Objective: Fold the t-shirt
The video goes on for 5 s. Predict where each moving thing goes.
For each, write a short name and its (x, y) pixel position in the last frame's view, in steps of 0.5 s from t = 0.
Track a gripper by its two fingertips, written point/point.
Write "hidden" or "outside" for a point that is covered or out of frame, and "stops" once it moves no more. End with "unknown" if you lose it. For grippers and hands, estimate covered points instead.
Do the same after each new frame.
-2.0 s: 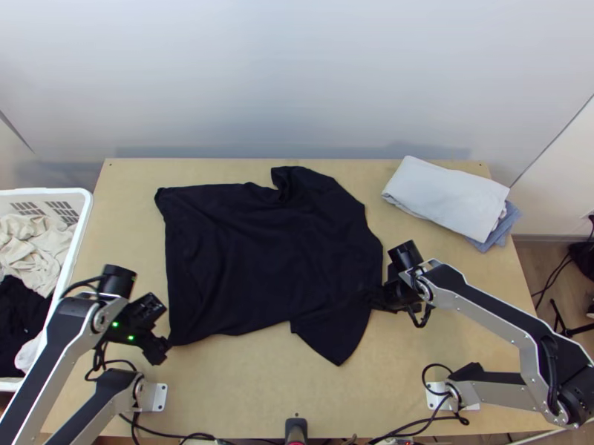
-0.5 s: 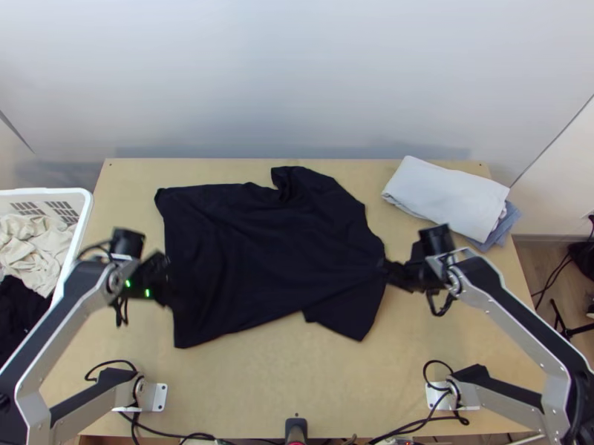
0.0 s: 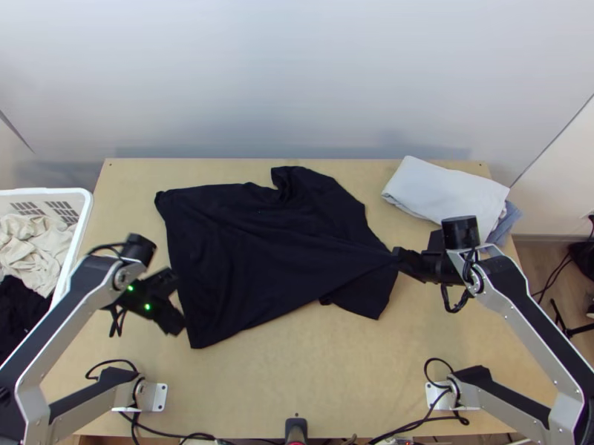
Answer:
dark navy t-shirt: (275, 251) (275, 251) (275, 251) (276, 241) (277, 200) (283, 122) (314, 217) (293, 296) (290, 307) stops
robot's left gripper: (178, 319)/(186, 328) (183, 343)/(190, 354) (191, 340)/(197, 350) (203, 323)/(203, 323) (160, 199)/(160, 199) (40, 92)/(40, 92) outside (60, 212)/(60, 212) (144, 227)/(144, 227) (164, 206)/(164, 206) (173, 207)/(173, 207)
robot's right gripper: (392, 265)/(392, 265) (390, 268)/(390, 268) (389, 271)/(389, 271) (391, 264)/(392, 264) (409, 184)/(409, 184) (497, 41)/(497, 41) outside (503, 200)/(504, 200) (406, 219)/(406, 219) (385, 200)/(385, 200) (380, 196)/(380, 196)

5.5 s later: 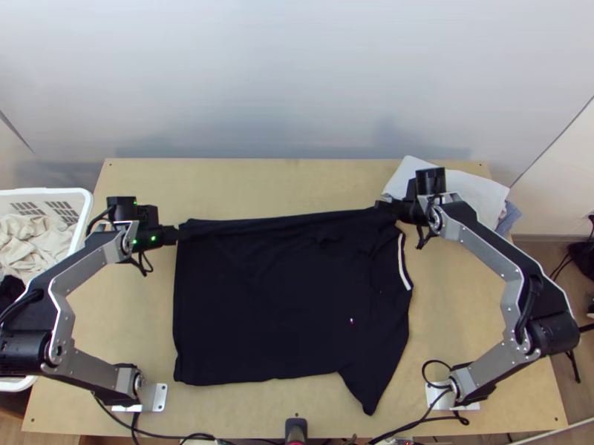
robot's left gripper: (179, 235)/(179, 235) (173, 244)/(173, 244) (177, 258)/(177, 258) (168, 264)/(187, 266) (155, 253)/(179, 256) (159, 264)/(183, 268) (161, 295)/(182, 306) (159, 323)/(175, 342) (167, 352)/(177, 374) (173, 368)/(181, 383) (176, 376)/(181, 385)
robot's right gripper: (389, 210)/(389, 210) (389, 231)/(389, 231) (389, 251)/(389, 251) (383, 258)/(403, 262) (399, 314)/(427, 325) (395, 348)/(408, 351) (391, 358)/(403, 359) (395, 358)/(396, 358) (394, 357)/(394, 357) stops

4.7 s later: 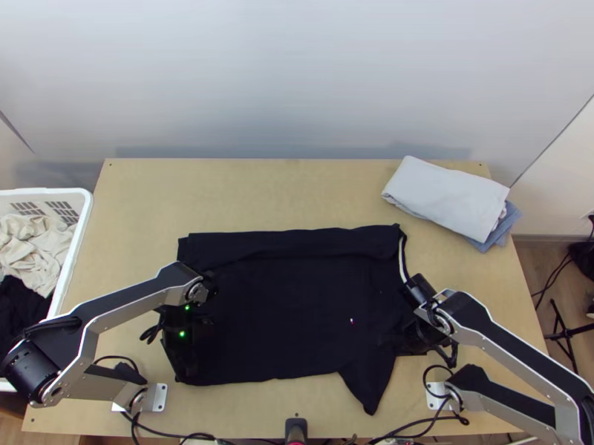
dark navy t-shirt: (291, 307) (291, 306) (291, 305) (292, 301) (292, 291) (292, 276) (292, 264) stops
robot's left gripper: (176, 372)/(181, 382) (180, 380)/(181, 382) (187, 368)/(187, 368) (179, 352)/(179, 352) (176, 337)/(176, 337) (179, 296)/(179, 296) (184, 259)/(184, 259) (186, 242)/(193, 248) (174, 215)/(194, 221) (160, 246)/(178, 241) (168, 269)/(185, 265)
robot's right gripper: (393, 355)/(393, 355) (392, 353)/(392, 353) (391, 349)/(391, 349) (395, 329)/(395, 329) (402, 312)/(402, 312) (406, 271)/(406, 271) (402, 234)/(402, 234) (394, 220)/(403, 220) (401, 208)/(435, 212) (403, 207)/(434, 218) (406, 203)/(436, 216)

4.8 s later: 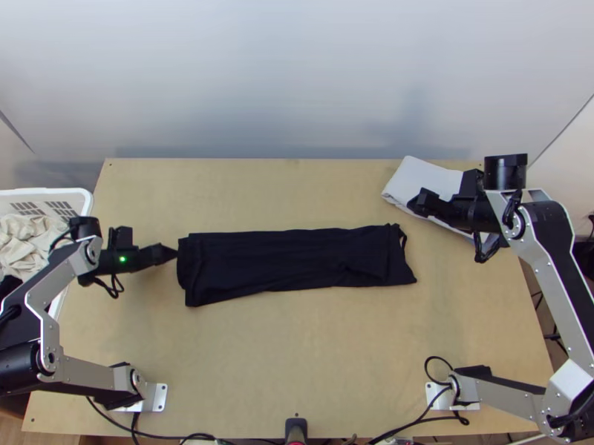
dark navy t-shirt: (292, 261) (294, 261) (295, 260) (266, 258) (226, 256) (247, 254) (266, 254) (273, 255) stops
robot's left gripper: (163, 261)/(180, 255) (182, 274)/(199, 272) (208, 268)/(224, 267) (174, 254)/(175, 254) (119, 247)/(120, 247) (215, 234)/(216, 234) (272, 241)/(273, 241) (306, 236)/(322, 239) (302, 189)/(329, 194) (259, 181)/(286, 184) (245, 179)/(272, 181)
robot's right gripper: (405, 203)/(435, 216) (406, 203)/(437, 216) (409, 201)/(440, 215) (415, 204)/(445, 218) (415, 210)/(445, 225) (420, 213)/(450, 228) (426, 214)/(456, 229) (416, 229)/(445, 244) (356, 242)/(385, 250) (317, 248)/(342, 254) (305, 247)/(329, 253)

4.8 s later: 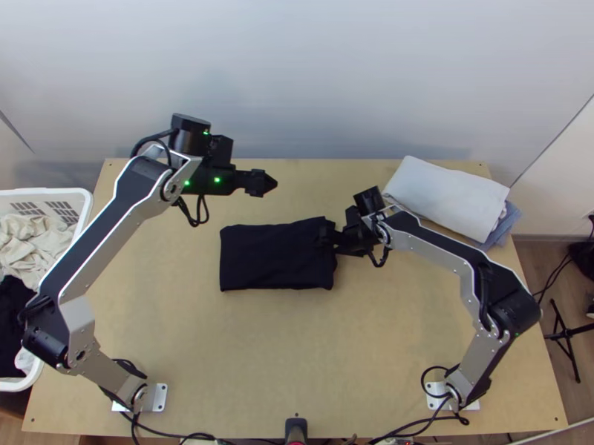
dark navy t-shirt: (278, 256) (276, 256) (274, 252) (342, 207) (411, 162) (427, 162) (440, 182) (443, 193) stops
robot's left gripper: (250, 182)/(277, 184) (238, 176)/(266, 178) (225, 173)/(252, 173) (214, 173)/(241, 172) (211, 177)/(238, 175) (211, 174)/(238, 173) (207, 173)/(233, 172) (209, 168)/(236, 166) (121, 117)/(162, 115) (20, 194)/(76, 186) (35, 255)/(84, 243)
robot's right gripper: (310, 245)/(334, 252) (288, 255)/(313, 260) (291, 250)/(294, 250) (352, 187)/(354, 189) (428, 138)/(428, 141) (435, 145)/(436, 147) (459, 175)/(460, 178) (544, 191)/(571, 211) (592, 145)/outside outside (511, 249)/(561, 254)

